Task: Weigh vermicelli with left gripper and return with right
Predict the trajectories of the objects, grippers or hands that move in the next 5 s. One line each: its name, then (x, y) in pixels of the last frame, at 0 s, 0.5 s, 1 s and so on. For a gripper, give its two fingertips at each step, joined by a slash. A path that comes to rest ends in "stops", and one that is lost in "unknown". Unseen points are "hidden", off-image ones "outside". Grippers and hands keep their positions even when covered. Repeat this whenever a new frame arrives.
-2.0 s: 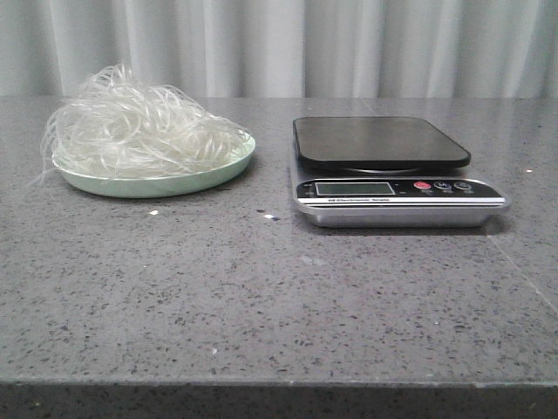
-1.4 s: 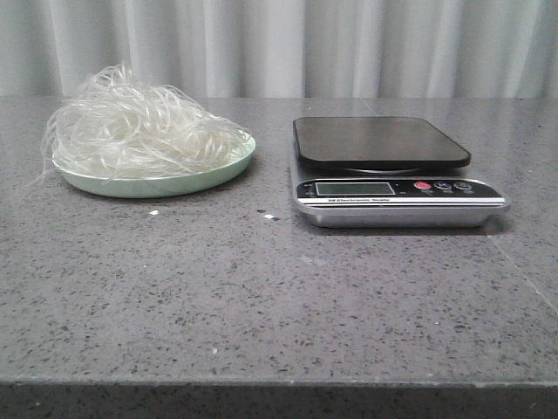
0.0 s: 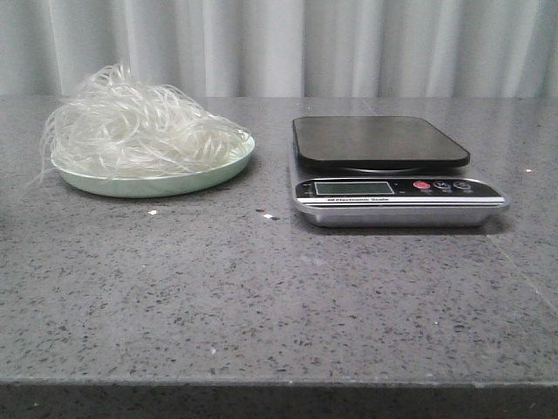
white vermicelli bundle: (144, 132) (144, 132) (144, 132) (145, 140) (152, 125) (160, 102) (190, 42) (289, 47) (370, 60) (373, 105) (373, 109)
left gripper: outside outside (88, 50)/(152, 32) (102, 113)/(162, 120) (122, 92)/(169, 99) (145, 46)/(174, 47) outside outside outside (376, 52)/(402, 51) (364, 62)/(402, 65)

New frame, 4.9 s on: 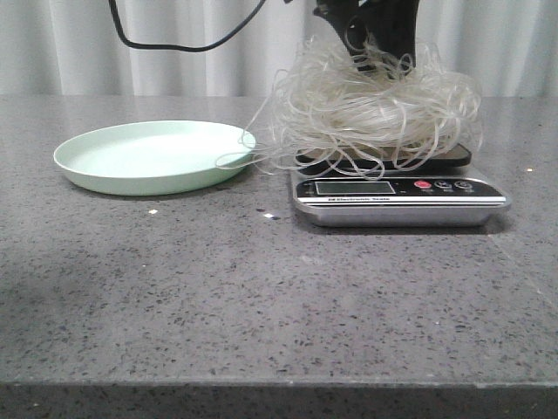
left gripper: (370, 72)/(401, 74) (339, 17)/(408, 21) outside outside outside outside outside outside outside outside outside

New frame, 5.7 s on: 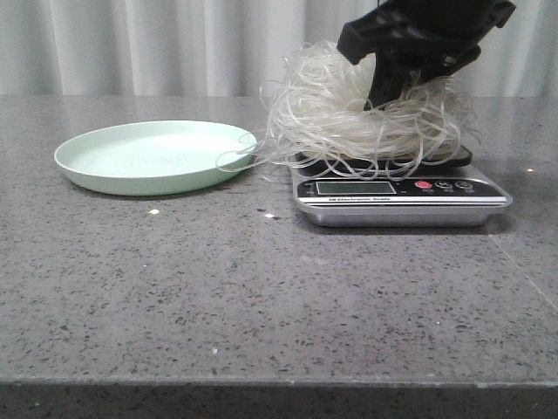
white vermicelli bundle: (369, 111) (348, 66) (312, 13) (191, 17) (181, 71) (167, 108) (164, 116) (164, 120) (166, 127) stops
right gripper: (372, 110)/(399, 105) outside outside outside outside (153, 68)/(180, 61) (153, 73)/(188, 62) (157, 59)/(210, 49) (168, 11)/(235, 19) outside outside

